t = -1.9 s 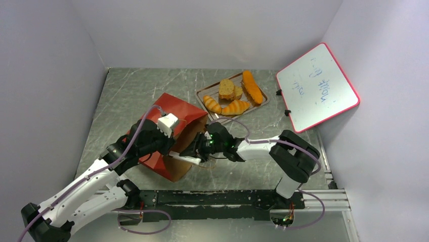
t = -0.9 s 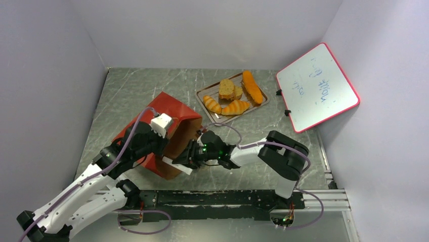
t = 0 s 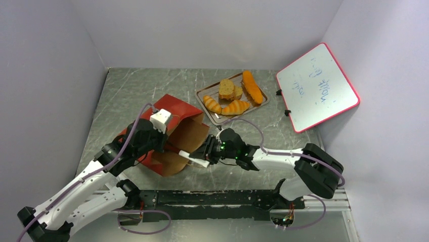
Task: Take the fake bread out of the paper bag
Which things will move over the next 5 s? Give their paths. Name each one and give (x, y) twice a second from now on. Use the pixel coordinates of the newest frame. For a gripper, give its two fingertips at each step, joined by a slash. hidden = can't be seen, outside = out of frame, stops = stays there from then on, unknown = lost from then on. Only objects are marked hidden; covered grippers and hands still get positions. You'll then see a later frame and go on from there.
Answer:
metal tongs: (184, 154) (192, 149) (191, 148) (189, 147) (188, 147) (187, 146) (183, 146) (179, 145) (175, 144) (175, 144) (182, 144)
robot's right gripper: (191, 156)/(194, 158) (198, 151)/(201, 154) (198, 151)/(201, 154) (192, 145)/(195, 148) (194, 148)/(198, 152) (194, 148)/(198, 151) (190, 147)/(195, 150) (186, 146)/(191, 150) (182, 145)/(186, 149) (183, 147)/(185, 149) (189, 147)/(192, 149)

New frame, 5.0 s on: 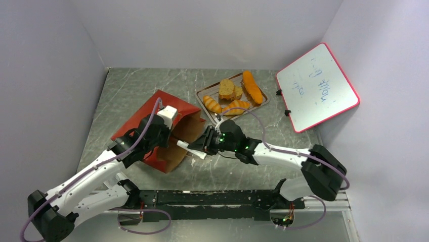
red paper bag: (159, 130) (150, 124) (141, 117) (142, 114) (145, 112) (147, 110) stops
metal tongs: (182, 144) (192, 138) (202, 132) (223, 117) (245, 107) (248, 107) (246, 109) (248, 116) (251, 122) stops
dark brown bread slice: hidden hidden (182, 110) (211, 95) (245, 88) (249, 91) (249, 92) (250, 93) stops
robot's left gripper: (169, 134)/(169, 134) (161, 121)/(161, 121) (151, 113)/(151, 113) (149, 109)/(149, 109) (152, 106)/(152, 106) (153, 106)/(153, 106) stops
robot's right gripper: (189, 147)/(192, 149) (200, 144)/(203, 145) (208, 137)/(212, 139) (231, 115)/(235, 117) (250, 110)/(254, 113) (248, 112)/(252, 114) (247, 107)/(254, 111) (248, 105)/(254, 110) (247, 116)/(256, 121) (247, 122)/(255, 127) (248, 124)/(255, 127)

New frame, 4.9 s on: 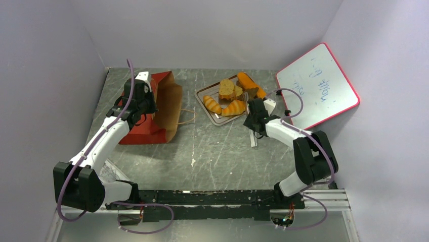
red paper bag: (149, 108) (149, 108) (149, 108) (150, 109) (151, 111) (155, 113) (155, 114) (152, 107) (151, 93) (150, 78) (152, 82)
metal tongs: (251, 122) (252, 122) (254, 122) (253, 122) (247, 123) (219, 133) (196, 142) (193, 145) (198, 146) (202, 148) (200, 144)
striped croissant: (212, 104) (214, 104) (221, 106) stops
striped croissant: (235, 108) (238, 107) (245, 108) stops
robot's left gripper: (156, 105)/(156, 105) (156, 105)/(156, 105) (156, 105)/(156, 105) (156, 105)/(156, 105) (158, 107)/(158, 107) (166, 112)/(166, 112) (168, 118)/(169, 118) (162, 99)/(162, 99) (156, 73)/(156, 73) (146, 68)/(146, 68) (138, 76)/(138, 76)
robot's right gripper: (248, 123)/(256, 127) (249, 126)/(250, 127) (249, 126)/(250, 126) (249, 126)/(250, 126) (248, 123)/(248, 124) (213, 136)/(213, 136) (193, 149)/(194, 149) (191, 148)/(192, 148) (198, 152)/(199, 152) (202, 159)/(203, 159) (196, 147)/(197, 147)

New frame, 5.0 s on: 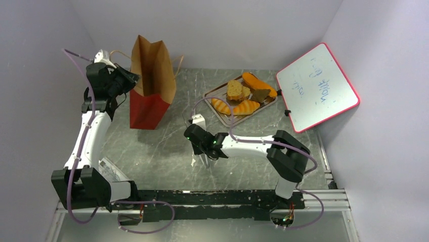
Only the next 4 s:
red paper bag: (152, 83) (163, 77) (160, 87) (160, 89) (160, 92) (159, 95) (157, 98) stops
robot's left gripper: (140, 76)/(140, 76) (147, 76)/(147, 76) (149, 84)/(149, 84) (148, 86)/(148, 86) (148, 87)/(149, 85) (145, 85)/(149, 80) (137, 82)/(142, 77) (130, 83)/(135, 78) (97, 70)/(104, 66)
robot's right gripper: (195, 146)/(196, 146) (197, 141)/(198, 140) (196, 143)/(197, 143) (196, 143)/(197, 143) (194, 144)/(200, 142) (194, 144)/(200, 142) (194, 144)/(200, 142) (193, 142)/(200, 140) (194, 102)/(210, 100)

